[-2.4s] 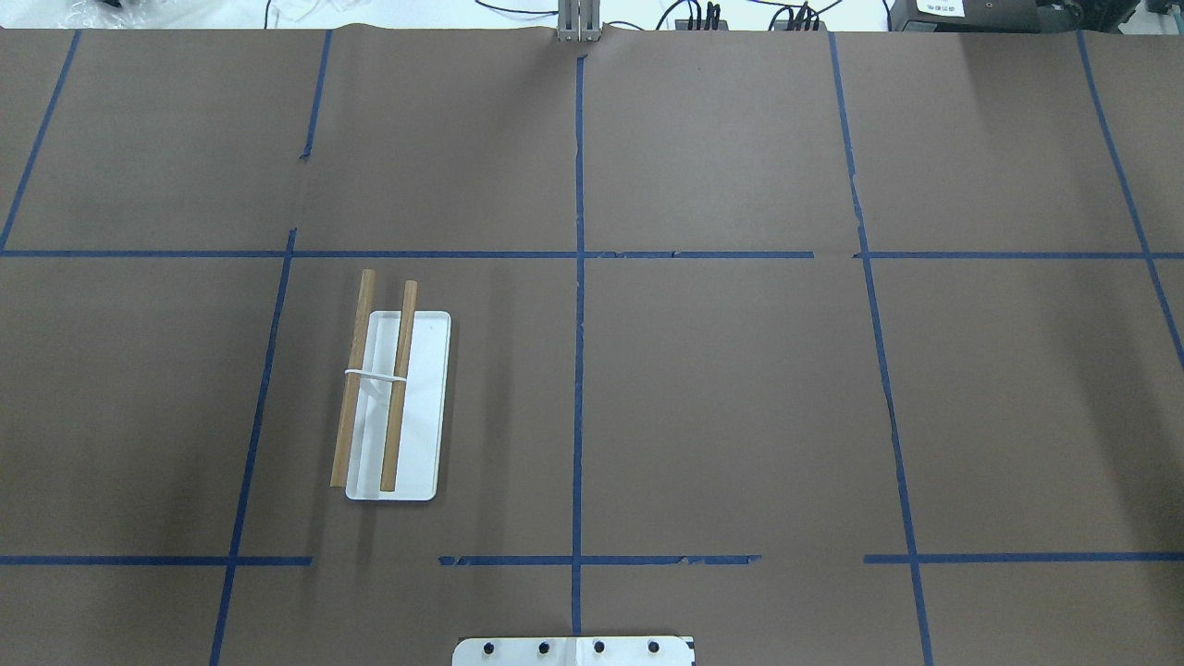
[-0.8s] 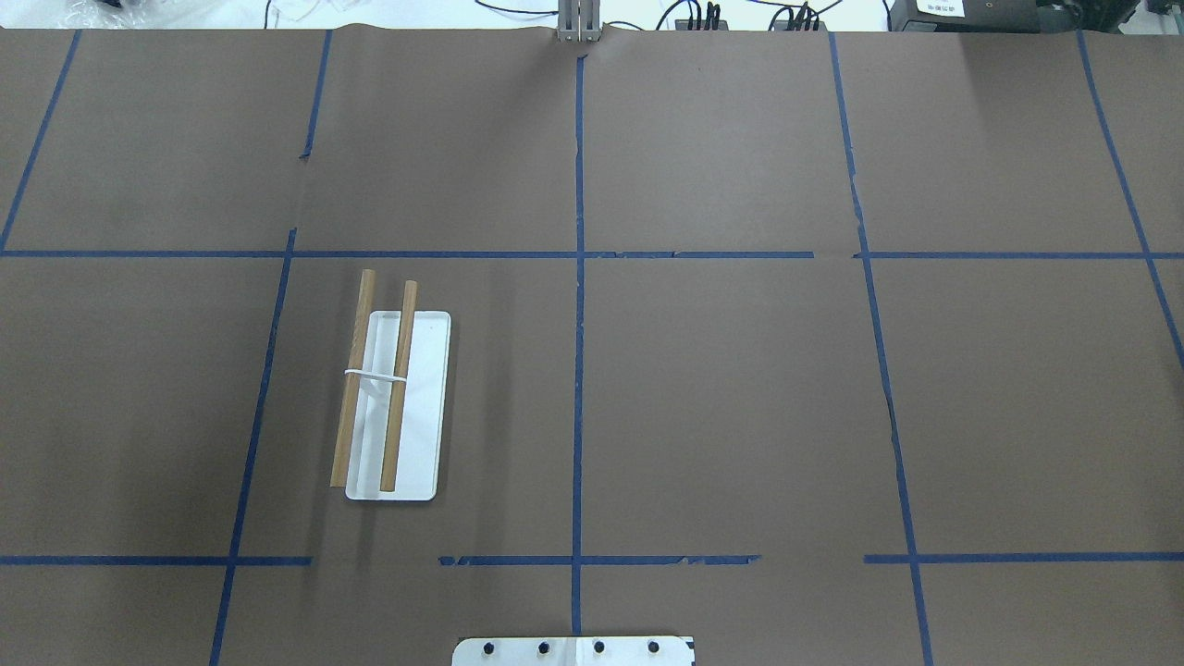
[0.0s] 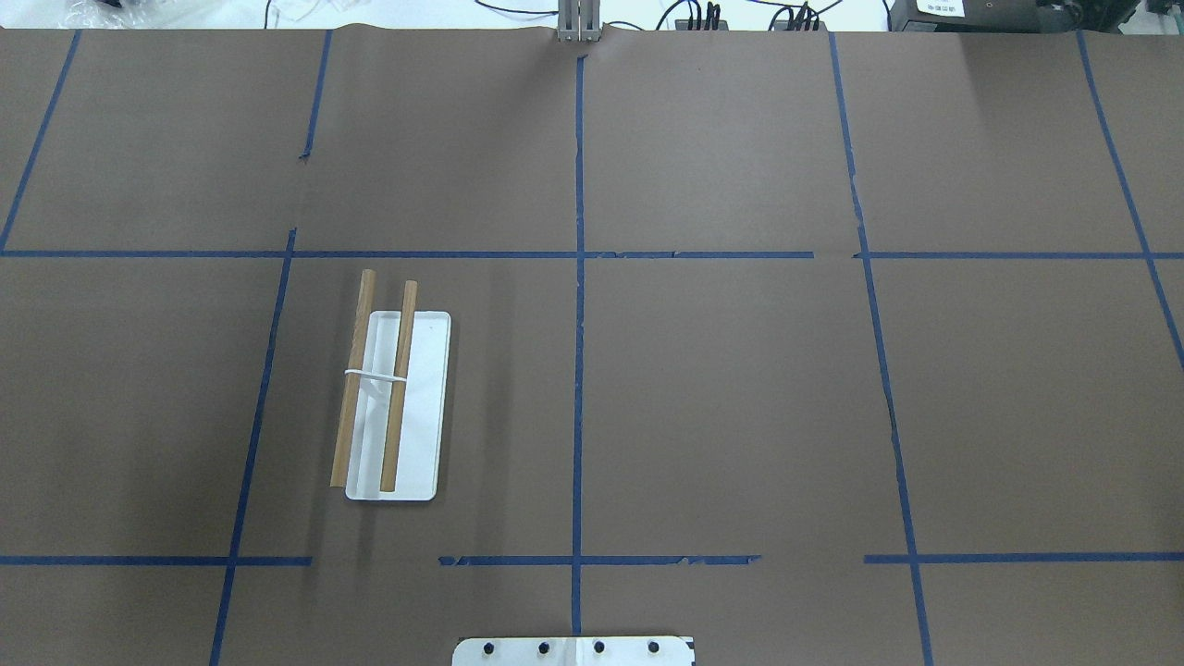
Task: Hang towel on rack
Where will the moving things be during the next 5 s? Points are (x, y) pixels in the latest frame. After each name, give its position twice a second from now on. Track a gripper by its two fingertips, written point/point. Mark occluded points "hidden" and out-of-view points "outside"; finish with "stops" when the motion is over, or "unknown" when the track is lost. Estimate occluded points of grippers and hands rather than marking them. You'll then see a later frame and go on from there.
purple towel: hidden hidden hidden hidden (1141, 141) (984, 139) (793, 137) (649, 185) (565, 220) (544, 238) (536, 247)
robot's left gripper: outside outside outside outside outside outside (15, 121)/(76, 121) (212, 136)/(261, 107) (407, 191)/(448, 140) (484, 195)/(527, 140) (502, 202)/(538, 159)
robot's right gripper: outside outside outside outside outside (993, 135)/(1004, 134) (802, 147)/(814, 150) (612, 217)/(624, 221) (550, 240)/(563, 245) (530, 259)/(543, 263) (522, 267)/(535, 271)

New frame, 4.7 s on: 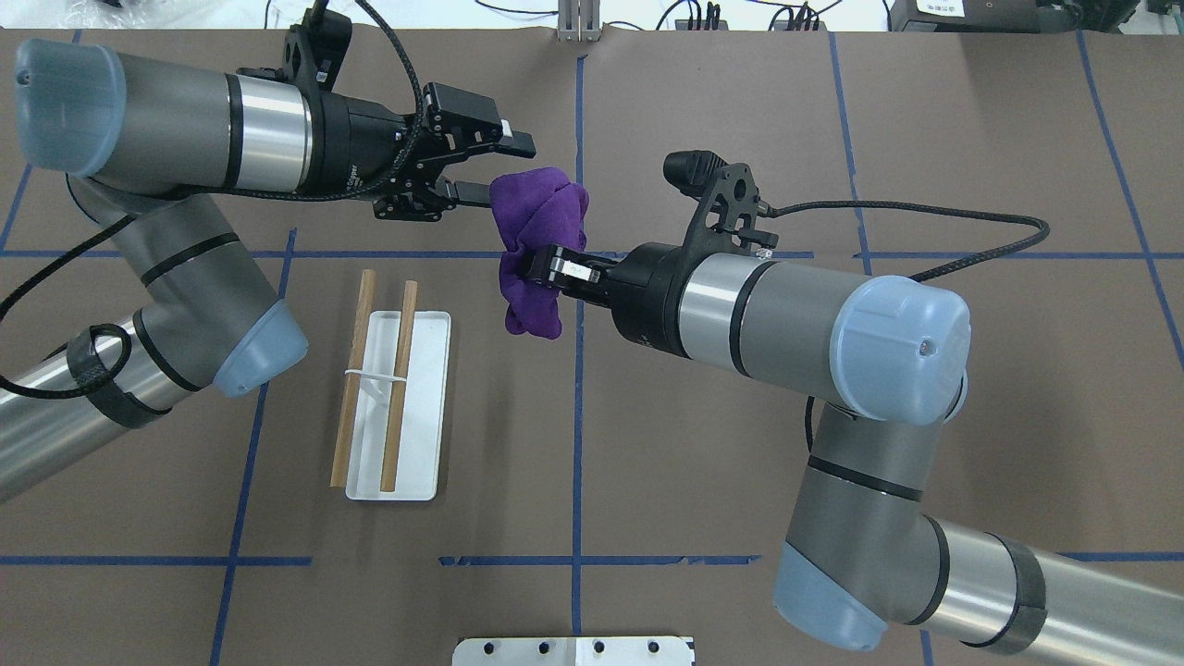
purple towel: (536, 246) (537, 248) (539, 251) (540, 257) (538, 267) (536, 277) (550, 223) (538, 294) (471, 333) (446, 364) (387, 359)
robot's left gripper: (494, 198)/(533, 149) (509, 203)/(541, 164) (529, 200)/(533, 195) (531, 201)/(533, 200) (529, 202)/(531, 200) (530, 180)/(531, 179) (547, 135)/(548, 133) (524, 198)/(525, 197) (454, 253)/(456, 252) (421, 291)/(423, 291) (295, 278)/(297, 278)
robot's right gripper: (524, 265)/(537, 270) (523, 267)/(536, 272) (524, 268)/(537, 272) (524, 269)/(548, 278) (546, 294)/(611, 313) (703, 237)/(765, 260) (817, 197)/(889, 208) (910, 213)/(986, 209) (1021, 225)/(1098, 215) (1047, 231)/(1124, 220) (1053, 227)/(1130, 216)

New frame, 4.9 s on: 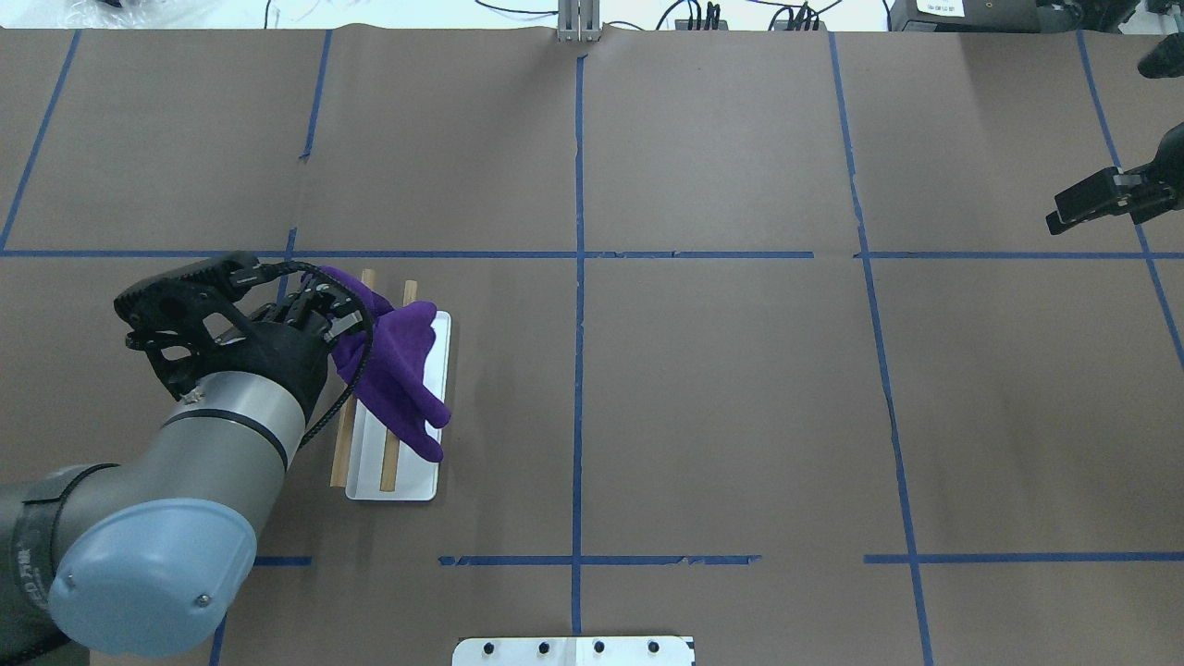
purple towel: (390, 361) (379, 355) (369, 350) (379, 352) stops
robot's left gripper: (322, 281)/(324, 281) (252, 277)/(254, 277) (246, 289)/(252, 288) (187, 290)/(261, 277) (170, 302)/(266, 298) (161, 273)/(255, 289) (32, 167)/(124, 195) outside outside outside outside
robot's right gripper: (1053, 228)/(1129, 217) (1053, 225)/(1130, 215) (1060, 219)/(1136, 211) (1069, 211)/(1145, 205) (1089, 215)/(1166, 211) (1177, 246)/outside outside outside stops

